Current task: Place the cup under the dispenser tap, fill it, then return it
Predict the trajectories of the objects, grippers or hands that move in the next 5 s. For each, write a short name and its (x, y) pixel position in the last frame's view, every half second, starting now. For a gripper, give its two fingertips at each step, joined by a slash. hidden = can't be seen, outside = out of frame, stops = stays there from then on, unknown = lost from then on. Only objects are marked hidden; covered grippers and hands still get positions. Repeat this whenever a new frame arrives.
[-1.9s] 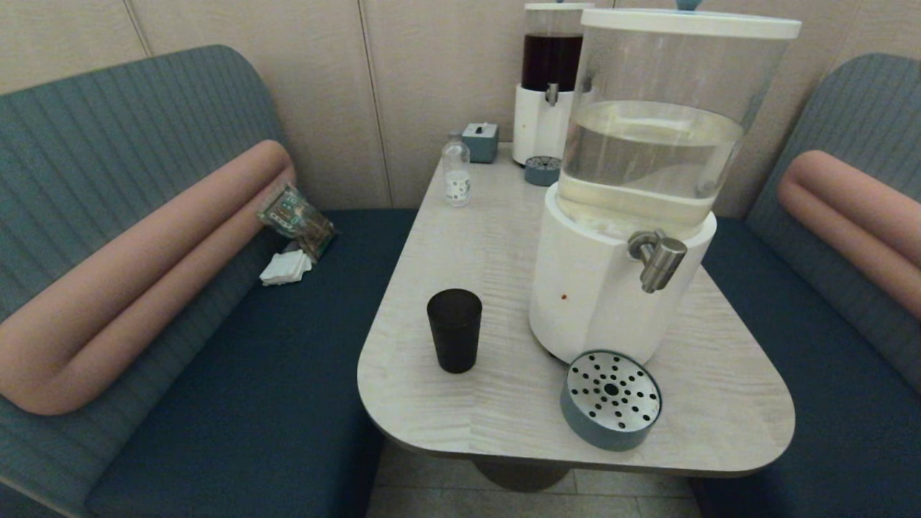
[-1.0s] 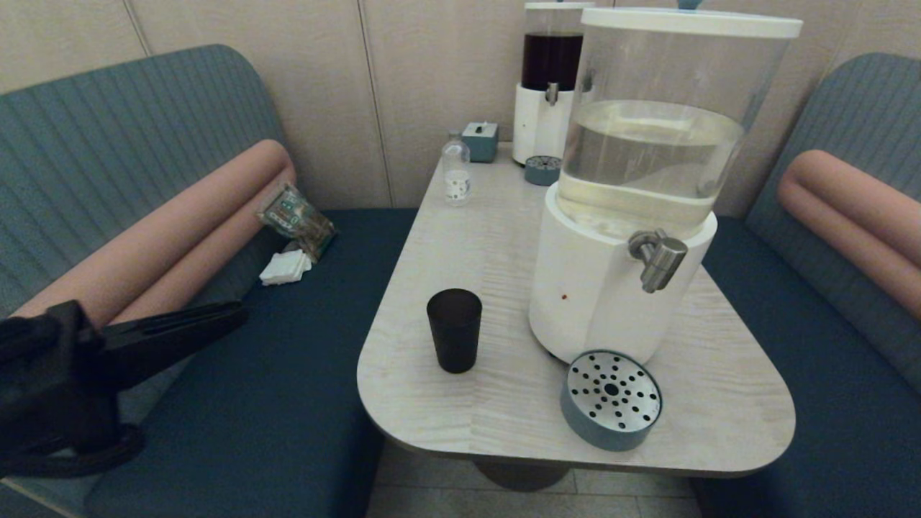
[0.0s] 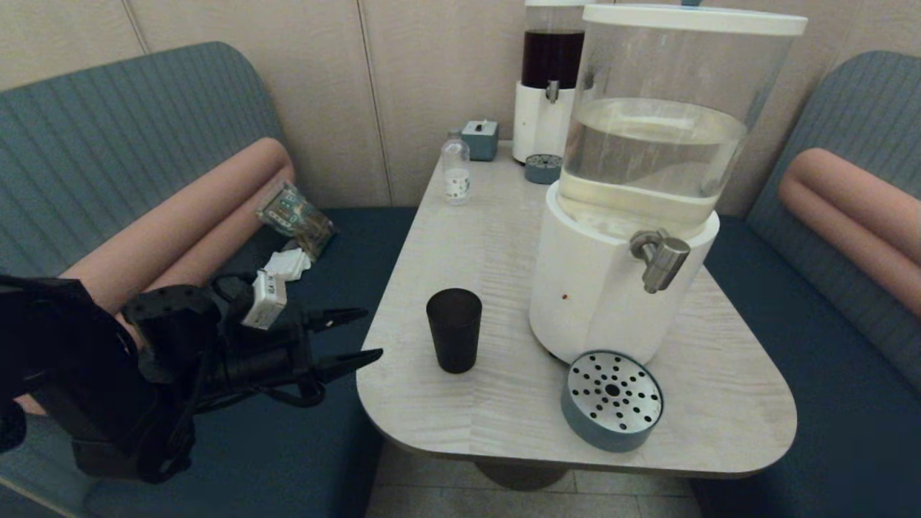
black cup: (455, 329) (456, 326) (457, 323) (457, 319) (455, 313) (470, 314) (539, 318) (586, 325) (601, 329) (608, 344) (616, 352)
robot's left gripper: (365, 309)/(378, 346) (406, 322)/(419, 369) (430, 301)/(449, 345) (441, 295)/(461, 335) (453, 291)/(472, 325) (457, 297)/(470, 320) (524, 294)/(543, 327) (581, 296)/(608, 334) (594, 303)/(619, 337) (600, 320)/(623, 353) (609, 332)/(632, 366)

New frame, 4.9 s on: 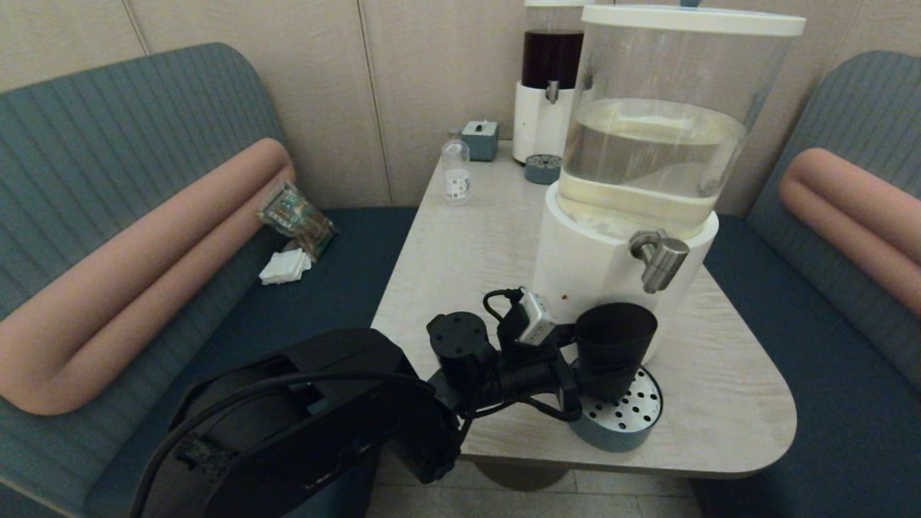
robot's left gripper: (605, 328)/(627, 361) (606, 336)/(636, 382) (601, 330)/(639, 388) (579, 352)/(621, 422) (489, 362)/(535, 439) (318, 264)/(384, 297) (311, 312)/(357, 342) (358, 350)/(359, 351) (505, 368)/(506, 369) (569, 398)/(570, 400) (588, 388)/(589, 390)

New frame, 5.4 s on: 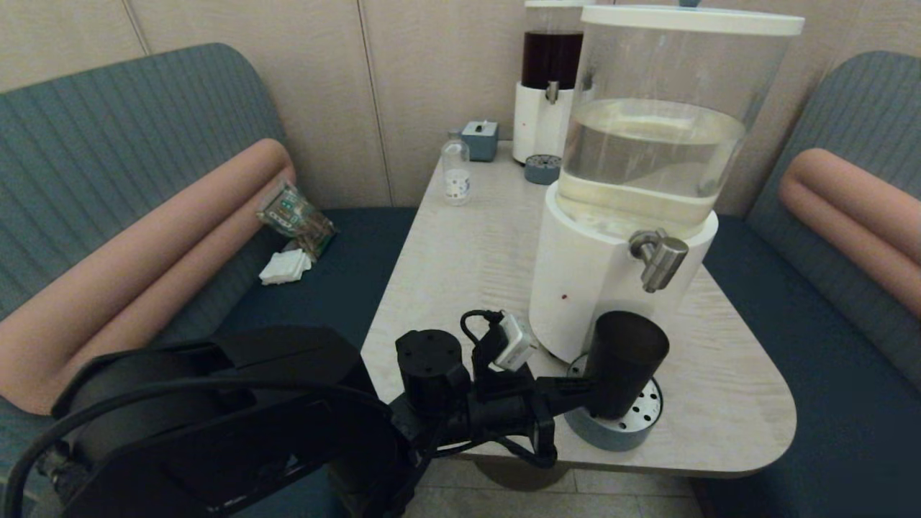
robot's left gripper: (597, 381)/(598, 383) (603, 374)/(603, 375) (592, 382)/(593, 383) (278, 148)/(280, 148) outside outside outside outside stops
robot's right gripper: outside outside outside outside outside outside outside outside outside outside (913, 149)/(915, 149)

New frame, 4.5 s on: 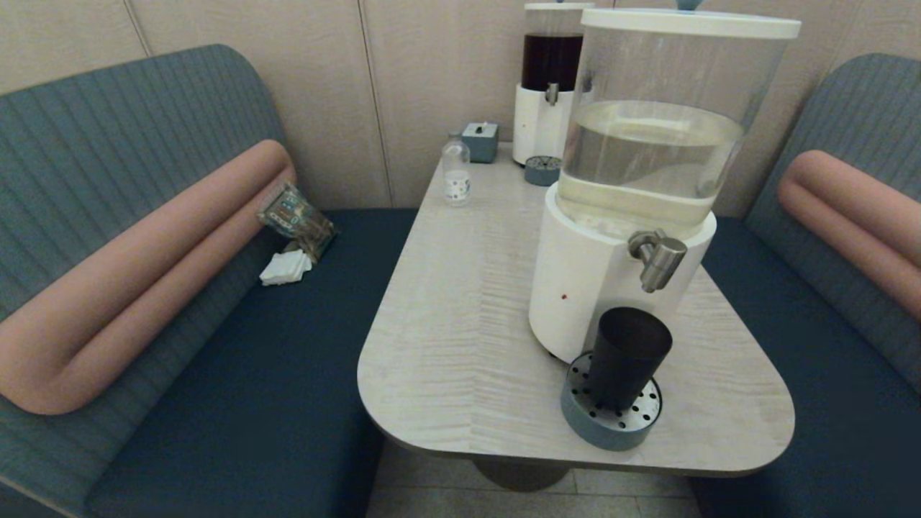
metal dispenser tap lever: (666, 242) (666, 242) (666, 242) (666, 242) (666, 242) (666, 242) (663, 240) (655, 238) (649, 237) stops
robot's right gripper: outside (890, 164)/(891, 164) (790, 212)/(791, 212) (741, 221)/(743, 221) (701, 221)/(702, 221) (681, 231)/(682, 231) (667, 235)/(668, 234) (654, 234)/(655, 234) (647, 235)/(648, 235) (641, 232)/(642, 232) (638, 226)/(639, 225)

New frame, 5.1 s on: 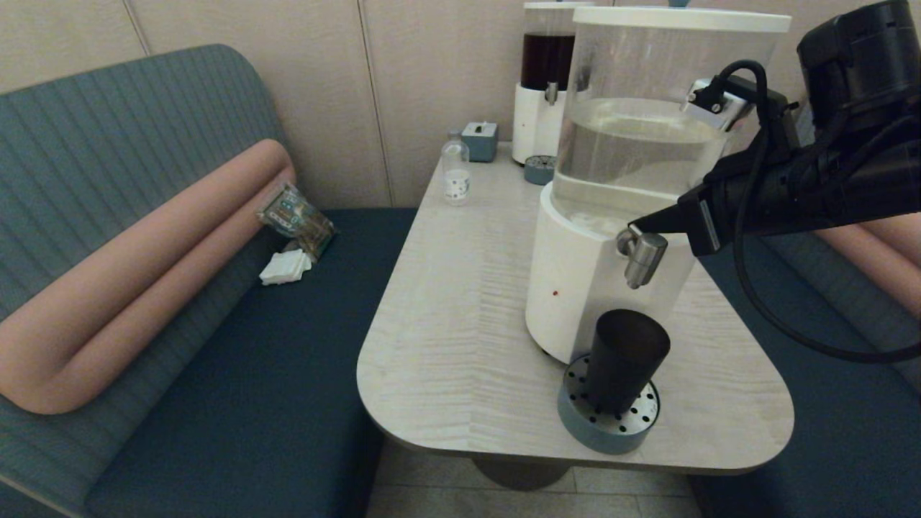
robot's right gripper: (638, 226)/(639, 225) (633, 226)/(634, 226) (643, 213)/(644, 212) (709, 203)/(710, 202) outside (896, 240)/(896, 239) outside outside outside outside outside

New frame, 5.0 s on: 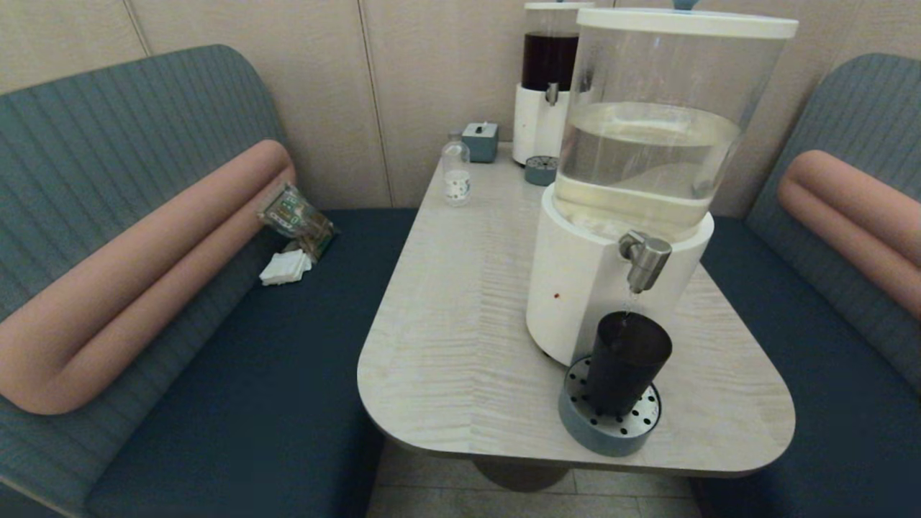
robot's left gripper: outside outside (273, 47)/(272, 44) (415, 109)/(415, 108) (498, 187)/(499, 188) (551, 200)/(552, 201) (568, 222)/(569, 223) (594, 231)/(595, 232) (608, 232)/(609, 234) (618, 232)/(619, 233) (636, 227)/(637, 229)

